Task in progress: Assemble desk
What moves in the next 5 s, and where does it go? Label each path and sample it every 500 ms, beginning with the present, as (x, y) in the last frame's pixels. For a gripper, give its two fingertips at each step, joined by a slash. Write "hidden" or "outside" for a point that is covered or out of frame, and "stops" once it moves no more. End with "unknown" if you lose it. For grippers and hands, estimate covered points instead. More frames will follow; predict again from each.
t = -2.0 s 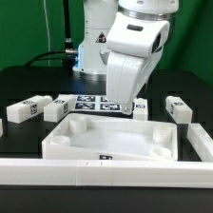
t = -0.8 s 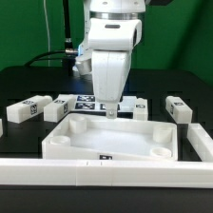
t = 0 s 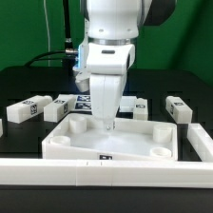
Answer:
white square tabletop: (115, 140) (115, 140) (120, 141) (125, 142) (129, 143) (136, 144) stops
gripper: (109, 128)/(114, 114) (105, 133)/(109, 121) (107, 127)/(107, 126) (107, 127)/(107, 126) (113, 132)/(113, 130) (118, 133)/(118, 131) (118, 137)/(118, 125) (126, 109)/(135, 99) (153, 105)/(166, 96) (147, 104)/(171, 97) (158, 104)/(190, 102)

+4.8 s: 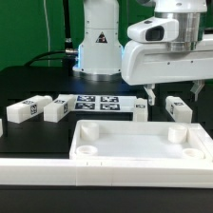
white table leg with tags: (179, 110) (179, 110) (179, 110) (179, 110) (179, 110) (179, 110) (179, 110) (180, 108) (178, 103) (176, 99) (176, 96)
gripper: (155, 104)/(186, 101) (161, 104)/(193, 102) (170, 104)/(201, 102) (168, 105)/(198, 104) (166, 106)/(196, 106) (166, 111)/(194, 111) (170, 114)/(198, 114) (178, 115)/(190, 115) (177, 111)/(190, 110) (174, 95)/(188, 95) (170, 90)/(185, 88)

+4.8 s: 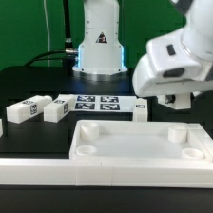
white table leg with tags: (174, 97) (179, 93) (183, 89) (188, 85) (192, 87) (197, 90) (206, 99) (209, 105) (199, 109) (200, 114) (201, 119)
gripper: (173, 101)/(187, 99) (173, 82)/(189, 80) (176, 77)/(193, 75) (183, 68)/(200, 66) (188, 63)/(207, 62) (190, 66)/(208, 65) (202, 71)/outside (205, 77)/outside (195, 82)/(211, 81) (198, 86)/outside (196, 93)/outside

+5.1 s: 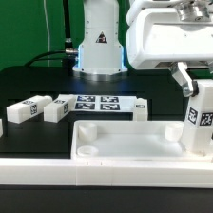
gripper: (196, 94)/outside (189, 95)/outside (188, 90)/outside (190, 77)/outside (190, 86)/outside (191, 93)/outside (183, 93)/outside (192, 90)/(211, 88) (192, 90)/(211, 88) (192, 89)/outside (197, 89)/outside

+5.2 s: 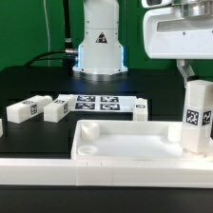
white table leg with tags: (198, 119) (198, 119) (198, 119) (198, 119) (198, 119) (198, 118) (196, 118) (192, 118) (189, 119) (191, 119) (193, 120)
gripper: (197, 89)/outside (189, 89)/outside (185, 93)/outside (184, 96)/outside (189, 96)/(211, 90) (193, 94)/(206, 91) (187, 94)/(206, 92) (183, 93)/(203, 92) (181, 93)/(200, 93) (173, 93)/outside (176, 93)/outside

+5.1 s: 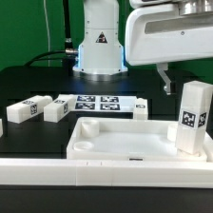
white square tabletop: (135, 141) (135, 141) (136, 142) (137, 142) (138, 143) (138, 144) stops
gripper: (177, 93)/outside (179, 95)/outside (184, 95)/(205, 91) (187, 94)/(203, 92) (185, 94)/(205, 92) (187, 94)/(207, 94) (189, 93)/(207, 95) (176, 96)/outside (177, 98)/outside (179, 99)/outside (188, 98)/(204, 95)

